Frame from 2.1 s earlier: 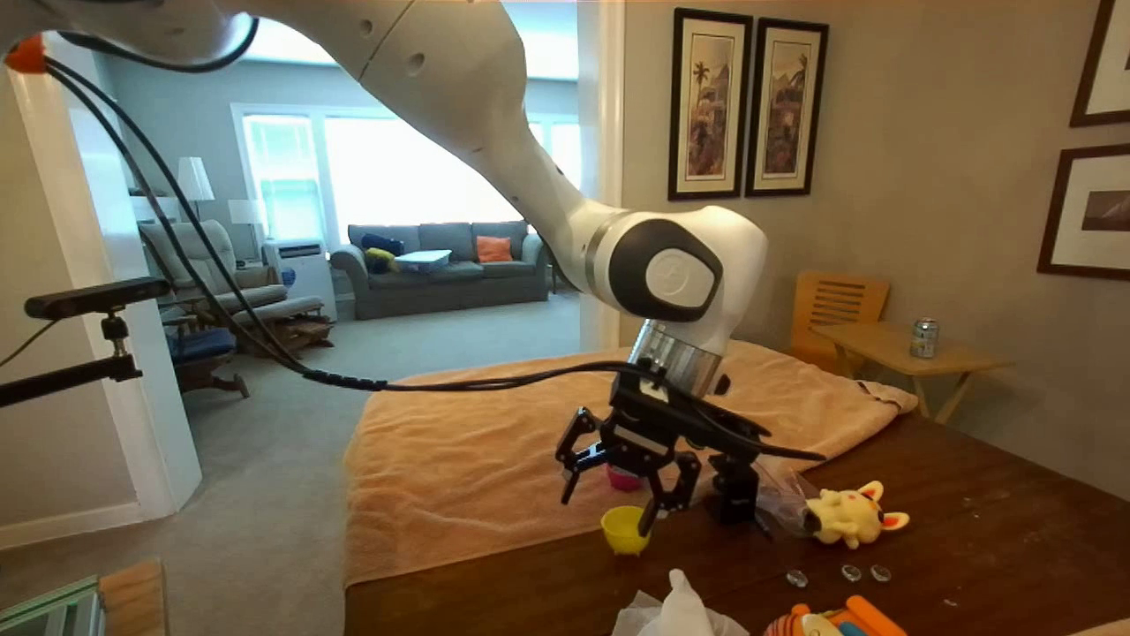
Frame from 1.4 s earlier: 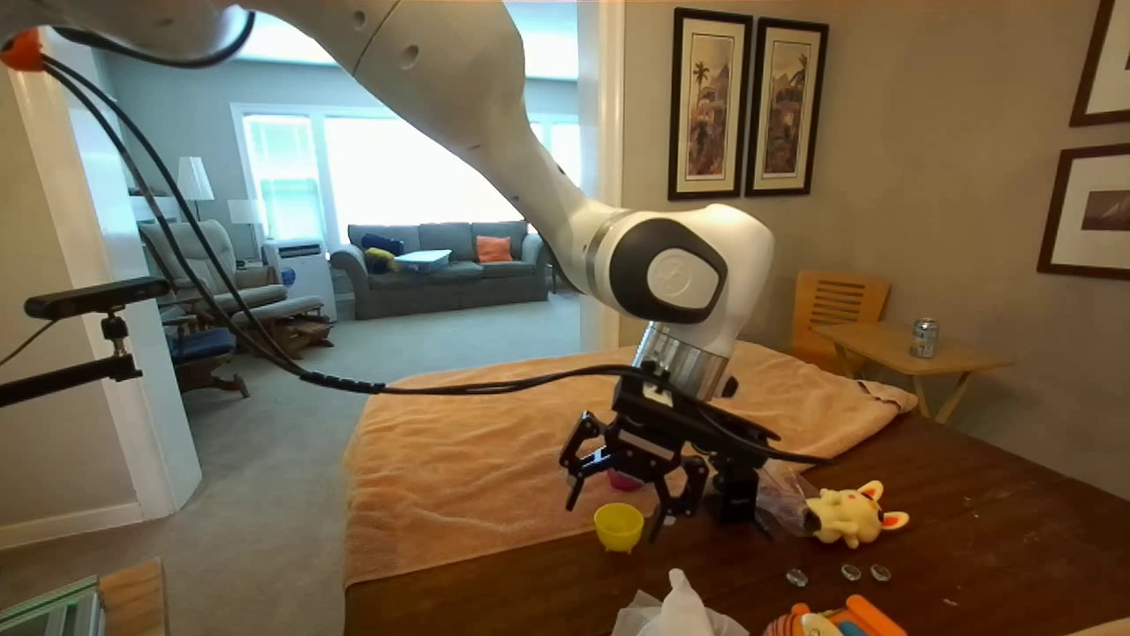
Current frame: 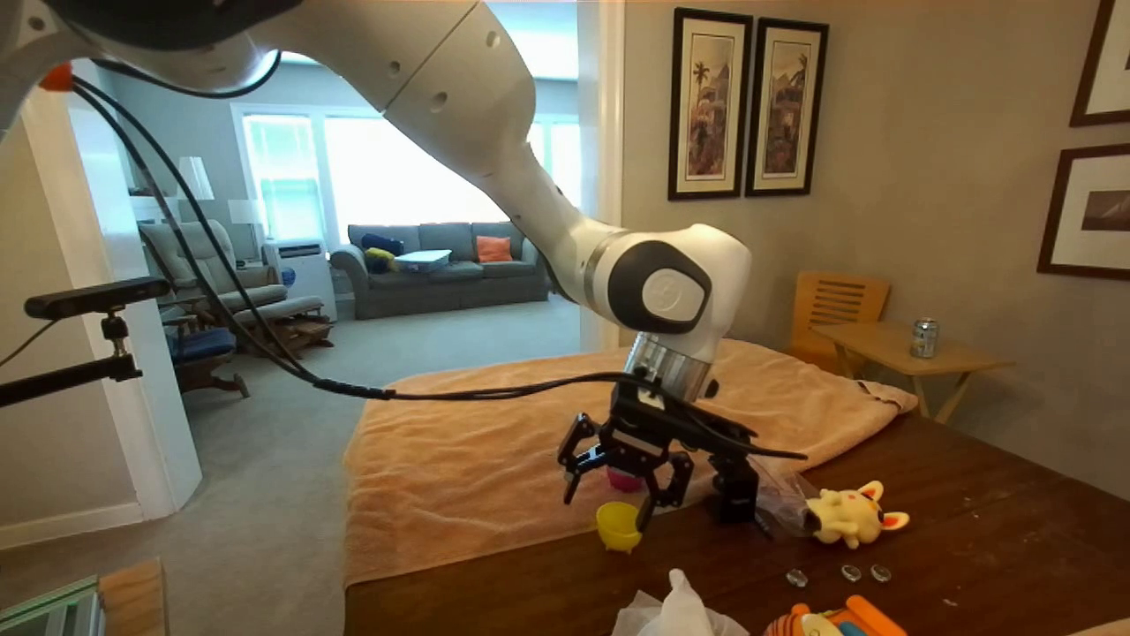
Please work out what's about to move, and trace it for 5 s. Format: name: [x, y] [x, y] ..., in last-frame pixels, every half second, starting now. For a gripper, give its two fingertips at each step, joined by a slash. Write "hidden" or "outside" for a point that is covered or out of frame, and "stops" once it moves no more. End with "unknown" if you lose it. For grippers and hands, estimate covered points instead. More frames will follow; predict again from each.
gripper: [638, 529]/[570, 504] [636, 531]/[569, 505] [640, 547]/[572, 519] [647, 559]/[578, 529] [650, 566]/[580, 534] [653, 570]/[583, 537] [684, 554]/[607, 529] [701, 478]/[627, 475] [682, 471]/[622, 475] [672, 490]/[620, 497] [658, 494]/[610, 502]

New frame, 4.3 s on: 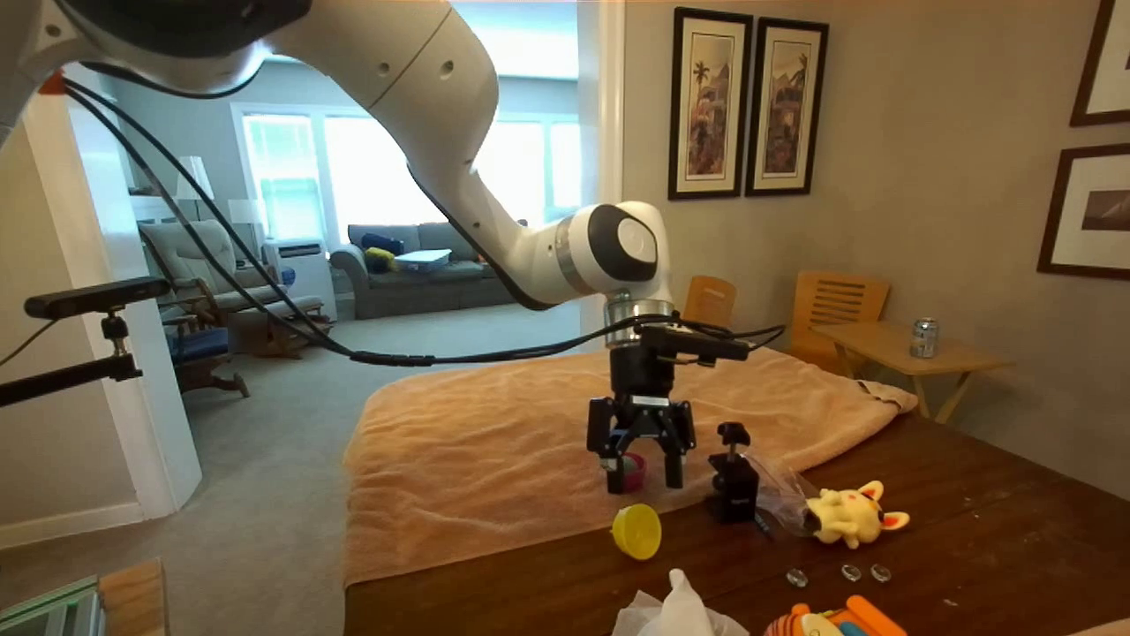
yellow plastic cup: [636, 532] [636, 532] [636, 532] [636, 532] [636, 532] [635, 532] [636, 534] [646, 525] [637, 511] [622, 506] [607, 505]
gripper: [675, 487]/[621, 492] [662, 493]/[614, 502] [654, 495]/[607, 503] [656, 497]/[610, 506] [652, 505]/[605, 513] [648, 515]/[603, 522] [643, 525]/[614, 530] [659, 513]/[630, 525] [649, 495]/[617, 512] [617, 480]/[585, 499] [629, 479]/[593, 497]

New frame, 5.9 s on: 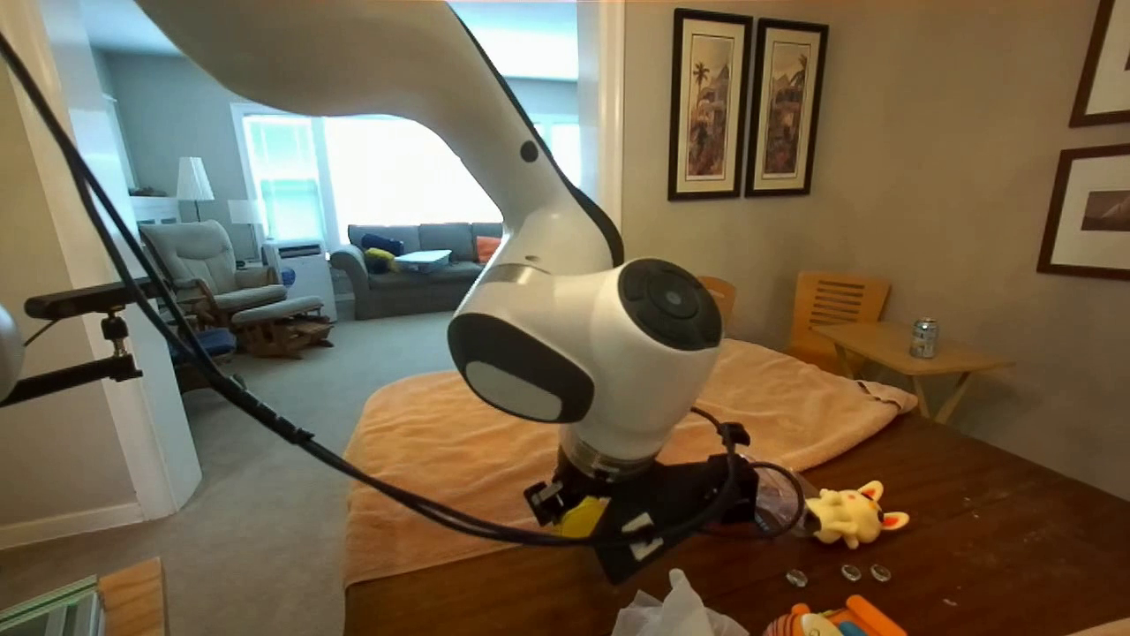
yellow plastic cup: [579, 512] [568, 512] [557, 512] [549, 514] [542, 514] [538, 523] [535, 536] [532, 549] stops
gripper: [591, 497]/[554, 518] [578, 503]/[540, 525] [569, 495]/[533, 516] [561, 494]/[526, 518] [552, 503]/[522, 531] [548, 505]/[524, 536] [564, 520]/[522, 576] [563, 524]/[521, 580] [576, 525]/[535, 577] [568, 523]/[529, 569] [552, 538]/[526, 567]

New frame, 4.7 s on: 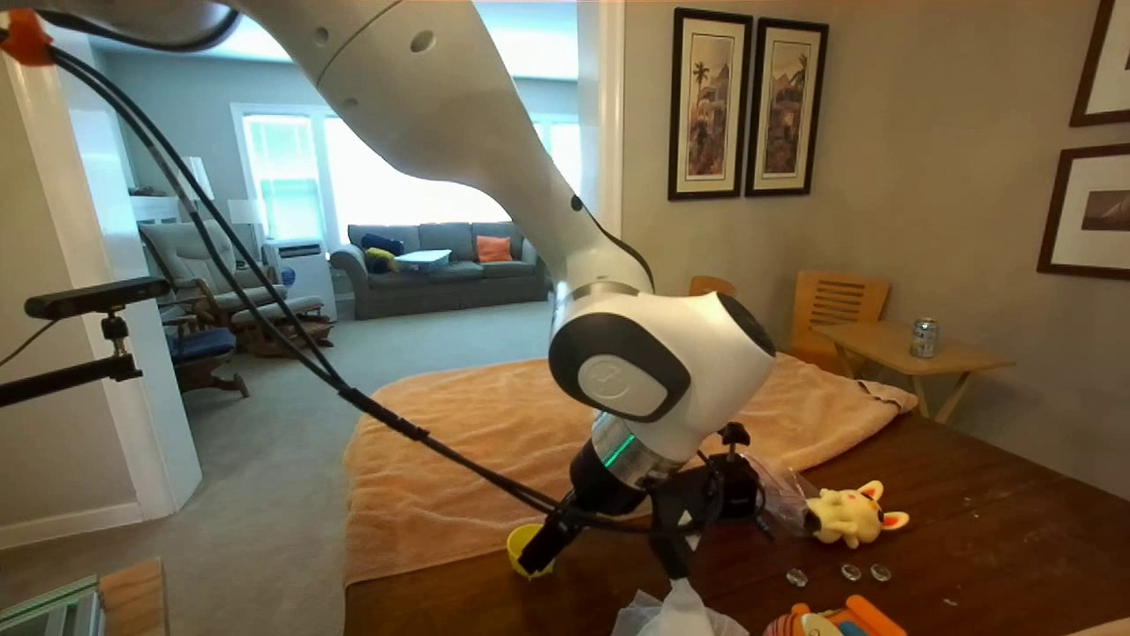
yellow plastic cup: [531, 549] [539, 544] [546, 549] [561, 563] [600, 552] [647, 528] [659, 496] [672, 465] [682, 454] [692, 444] [696, 440]
gripper: [564, 525]/[526, 568] [555, 541]/[530, 567] [565, 541]/[542, 563] [582, 547]/[564, 569] [614, 546]/[601, 566] [663, 504]/[656, 520] [691, 458]/[677, 473] [687, 435]/[664, 449] [694, 426]/[669, 436] [703, 415]/[681, 425] [705, 413]/[683, 423]

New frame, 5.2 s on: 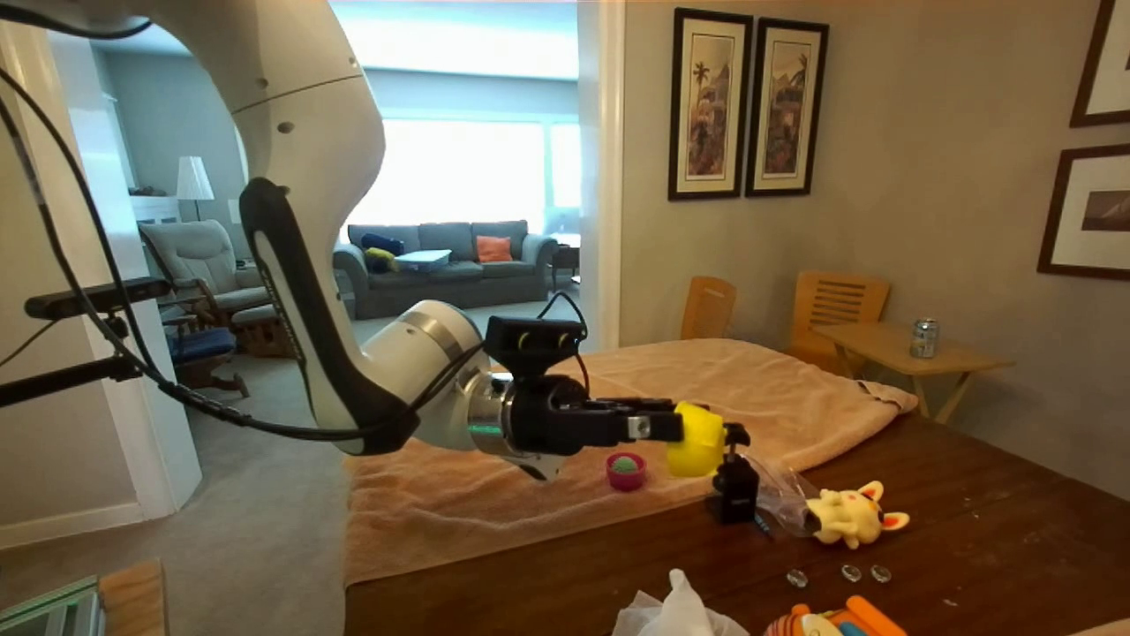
gripper: [705, 414]/[682, 423] [697, 411]/[661, 426] [697, 411]/[661, 426] [707, 428]/[667, 451] [770, 562]/outside outside [806, 626]/outside [803, 626]/outside [784, 572]/outside [780, 569]/outside [770, 560]/[671, 591]

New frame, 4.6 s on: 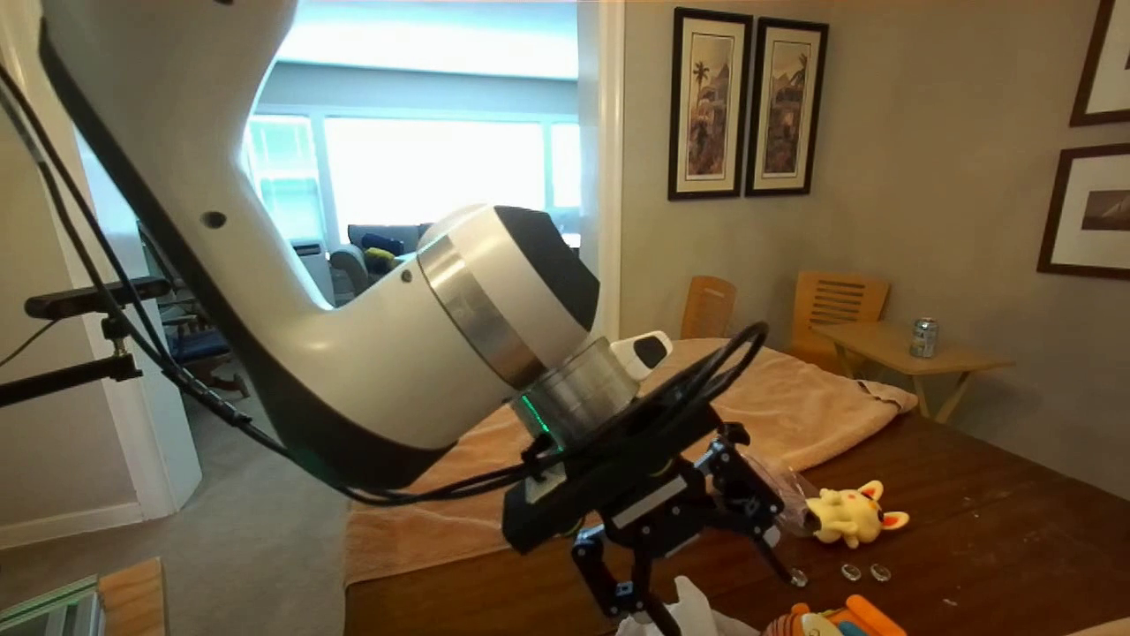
gripper: [778, 573]/[682, 634] [773, 555]/[674, 580] [779, 563]/[678, 565] [846, 557]/[735, 541] [710, 634]/[641, 583] outside/[624, 581] [719, 630]/[651, 576] [690, 632]/[628, 574] outside/[638, 597] outside/[665, 606] outside/[664, 609]

